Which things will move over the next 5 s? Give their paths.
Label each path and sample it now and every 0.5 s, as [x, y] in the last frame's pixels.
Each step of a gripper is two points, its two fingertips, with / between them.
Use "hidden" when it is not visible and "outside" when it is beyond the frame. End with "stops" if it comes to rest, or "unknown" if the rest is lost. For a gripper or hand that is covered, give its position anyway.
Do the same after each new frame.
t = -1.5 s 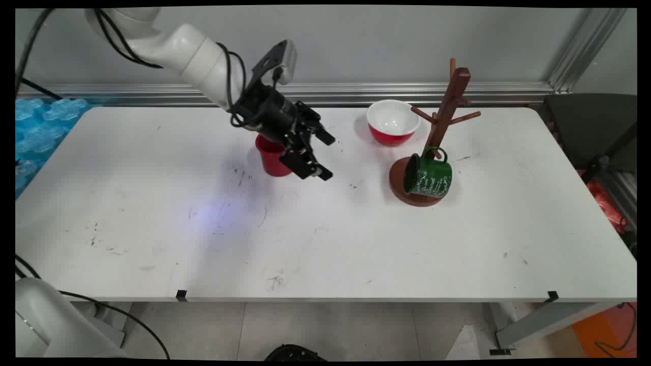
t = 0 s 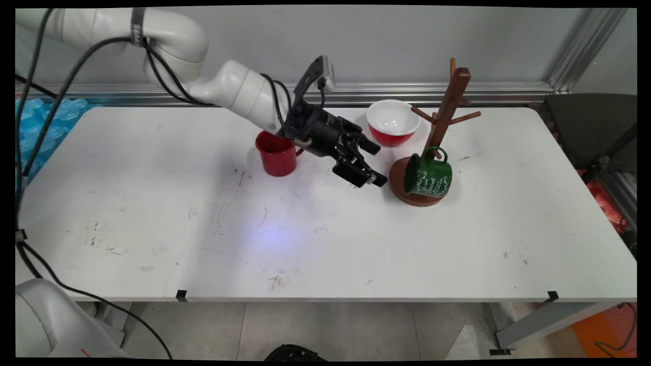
black robot gripper: [384, 183]/[378, 150] [392, 188]/[384, 156] [398, 192]/[390, 162] [403, 195]/[395, 164] [409, 197]/[400, 166] [416, 198]/[407, 167] [423, 198]/[415, 168] [428, 198]/[421, 172] [429, 193]/[426, 182] stops

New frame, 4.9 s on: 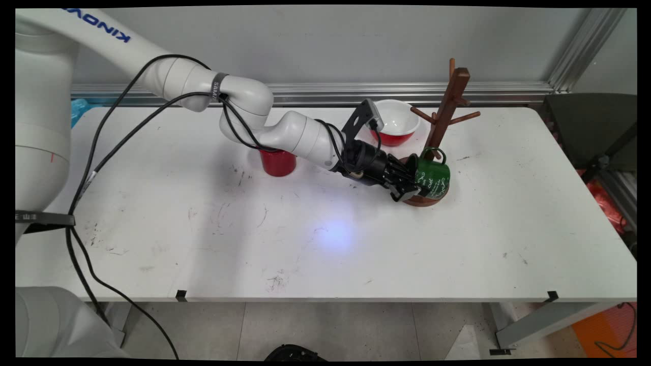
green patterned mug: [429, 178] [428, 180] [430, 174] [430, 169] [423, 166] [375, 171] [341, 174] [314, 177] [292, 180] [279, 182] [273, 182]
black robot gripper: [427, 192]/[424, 184] [425, 194]/[422, 186] [428, 189]/[425, 180] [428, 185]/[425, 176] [421, 182]/[418, 173] [370, 186]/[369, 177] [333, 188]/[334, 180] [304, 190]/[306, 182] [281, 193]/[283, 185] [269, 194]/[271, 187] [263, 195]/[265, 188]

